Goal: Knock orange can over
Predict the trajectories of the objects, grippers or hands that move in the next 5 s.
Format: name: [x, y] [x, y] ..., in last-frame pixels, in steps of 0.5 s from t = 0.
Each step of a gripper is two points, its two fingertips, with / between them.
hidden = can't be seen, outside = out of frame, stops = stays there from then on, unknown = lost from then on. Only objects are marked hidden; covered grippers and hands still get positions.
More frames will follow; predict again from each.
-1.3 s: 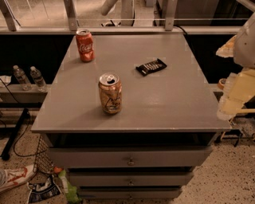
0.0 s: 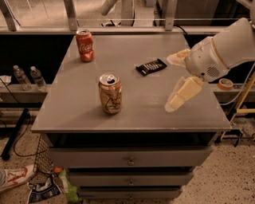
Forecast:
orange LaCroix can: [110, 94] [110, 94] [110, 94] [110, 94] [110, 94] [110, 94] [108, 94] [116, 89] [121, 88] [126, 89] [131, 91]
robot gripper: [168, 109]/[167, 59] [151, 109]/[150, 61] [138, 109]/[135, 64] [127, 109]/[123, 66] [119, 106]/[115, 68] [110, 99]/[107, 72] [104, 94]/[102, 75] [108, 91]/[106, 73] [112, 93]/[109, 74] [115, 97]/[111, 77] [119, 102]/[114, 81]

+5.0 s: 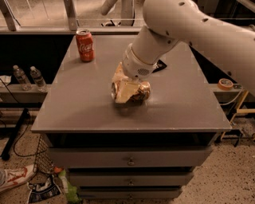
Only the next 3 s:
orange LaCroix can: [131, 91] [129, 93] [127, 93] [127, 94] [125, 92] [124, 90] [122, 87]
robot gripper: [119, 102]/[114, 81] [117, 106]/[111, 84] [116, 107]/[110, 86] [115, 108]/[109, 87] [118, 112]/[108, 83] [123, 115]/[109, 76] [131, 111]/[115, 65]

